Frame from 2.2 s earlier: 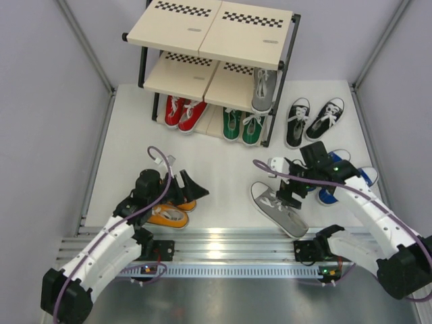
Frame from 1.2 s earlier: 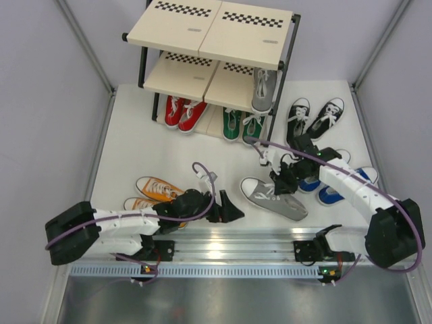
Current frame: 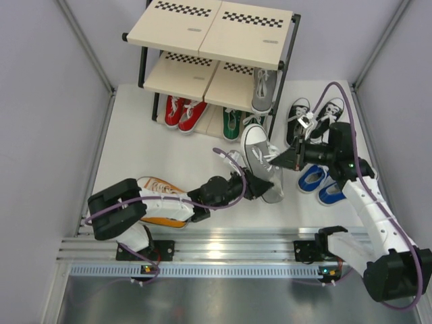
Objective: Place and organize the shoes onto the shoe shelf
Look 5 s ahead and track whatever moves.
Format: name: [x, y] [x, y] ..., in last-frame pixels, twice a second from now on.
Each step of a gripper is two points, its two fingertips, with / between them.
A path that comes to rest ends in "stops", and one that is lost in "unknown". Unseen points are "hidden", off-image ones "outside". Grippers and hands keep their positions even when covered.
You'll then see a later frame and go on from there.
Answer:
grey sneaker: [262, 163] [257, 180] [263, 192] [268, 185] [272, 171] [273, 167] stops
robot's left gripper: [271, 183]/[273, 184] [256, 198]/[259, 200] [261, 211]/[262, 214] [248, 186]/[256, 198] [233, 189]/[245, 200] [237, 190]/[250, 203] [243, 188]/[258, 200] [247, 183]/[260, 190] [246, 182]/[257, 188] [249, 191]/[259, 200] [249, 188]/[253, 190]
robot's right gripper: [271, 161]/[271, 161] [271, 178]/[276, 159] [267, 180]/[267, 170] [272, 168]/[273, 164] [281, 154]/[283, 153] [282, 152]/[283, 152] stops

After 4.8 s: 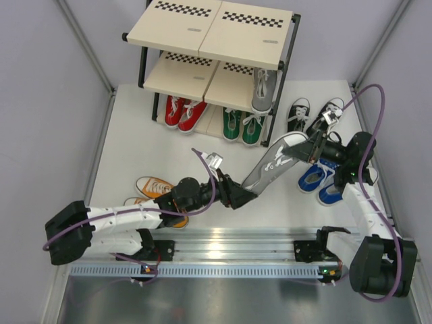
grey sneaker: [275, 165] [275, 165] [265, 169] [248, 159] [232, 133] [227, 106] [234, 81] [237, 75] [240, 77] [240, 79] [241, 80]
robot's left gripper: [248, 188]/[257, 194] [249, 187]/[253, 189] [238, 189]/[242, 190] [218, 184]/[222, 185] [208, 158]/[213, 157] [207, 131]/[212, 128] [221, 104]/[226, 99] [231, 97]/[235, 90] [232, 98]/[237, 91] [233, 102]/[237, 95] [233, 103]/[238, 96]
robot's right gripper: [283, 149]/[284, 149] [283, 150]/[284, 149] [281, 156]/[285, 152] [293, 152]/[300, 148] [298, 155]/[306, 148] stops

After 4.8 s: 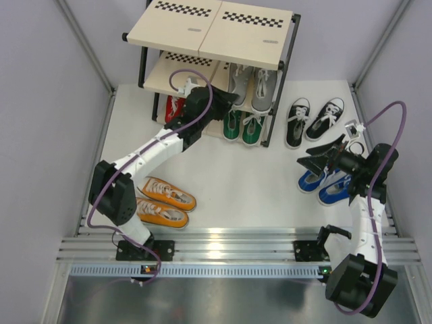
robot's left gripper: [233, 103]/[237, 96] [233, 105]/[238, 98] [234, 107]/[242, 95] [234, 109]/[244, 93] [236, 111]/[247, 94] [239, 114]/[250, 97] [237, 113]/[249, 97] [236, 113]/[248, 97] [239, 117]/[250, 102] [233, 124]/[247, 113] [183, 146]/[203, 151]

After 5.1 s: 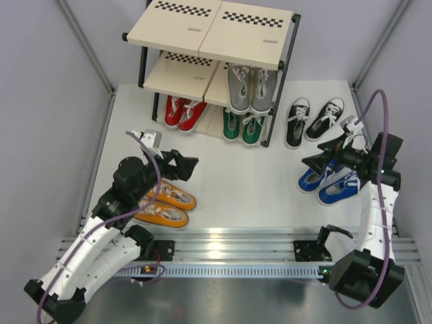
blue sneaker: [324, 171] [324, 171] [323, 170] [318, 168] [302, 178] [290, 185] [286, 188] [286, 182] [268, 183] [267, 193] [269, 204]
robot's left gripper: [176, 153]/[197, 158] [165, 161]/[187, 166] [163, 163]/[185, 168] [170, 165]/[191, 172] [202, 172]/[216, 173] [249, 201]/[264, 198] [277, 199]/[289, 195] [281, 194]/[284, 193] [259, 194]/[262, 195] [250, 208]/[252, 211] [257, 206]/[259, 210]
robot's right gripper: [303, 159]/[318, 146] [321, 169]/[340, 159] [319, 174]/[334, 163] [324, 159]/[325, 158] [306, 166]/[306, 165] [293, 173]/[293, 172] [289, 176]/[289, 176] [289, 176]/[289, 176] [284, 187]/[291, 169] [277, 186]/[281, 167] [274, 185]/[273, 179]

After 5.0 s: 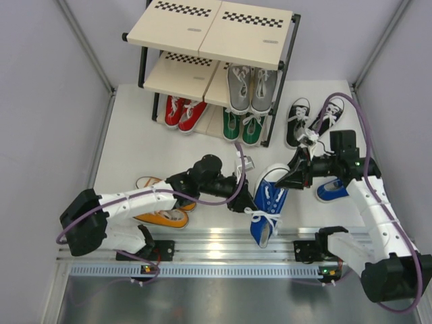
blue sneaker: [269, 205] [272, 194] [276, 176] [279, 169] [279, 168] [279, 168] [272, 171] [252, 167] [229, 153] [215, 128] [207, 111]
robot's left gripper: [257, 206]/[259, 210] [241, 180]/[251, 195] [238, 193]/[251, 207] [245, 194]/[258, 206] [252, 191]/[265, 202] [256, 191]/[259, 192] [244, 191]/[249, 193] [220, 187]/[225, 191] [193, 169]/[200, 173] [189, 156]/[197, 157] [183, 138]/[190, 136]
robot's right gripper: [273, 183]/[273, 180] [281, 173]/[282, 169] [290, 153]/[291, 152] [291, 152]/[292, 151] [291, 151]/[292, 150] [291, 151]/[292, 150] [290, 157]/[292, 153] [293, 161]/[299, 152] [298, 160]/[306, 150] [298, 162]/[306, 151] [298, 165]/[305, 153]

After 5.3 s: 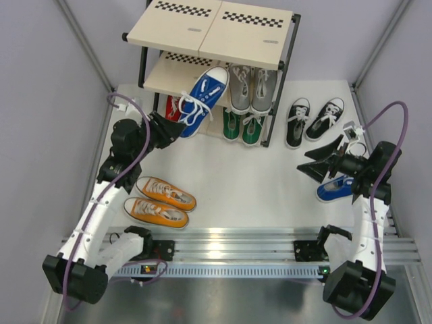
blue sneaker: [203, 101] [190, 87] [178, 73] [171, 64] stops
robot's left gripper: [180, 128]/[185, 125] [178, 124]/[183, 120] [164, 100]/[168, 94] [155, 86]/[159, 80] [155, 88]/[159, 82] [147, 88]/[159, 71] [143, 113]/[158, 101] [163, 161]/[178, 158] [163, 160]/[178, 160] [163, 161]/[178, 160] [166, 161]/[180, 162]
robot's right gripper: [298, 165]/[305, 153] [298, 165]/[305, 153] [298, 165]/[305, 153] [298, 166]/[305, 154] [298, 166]/[305, 154] [298, 166]/[305, 154] [300, 165]/[314, 151] [337, 163]/[364, 157] [342, 178]/[367, 176] [339, 189]/[362, 187] [351, 186]/[351, 186]

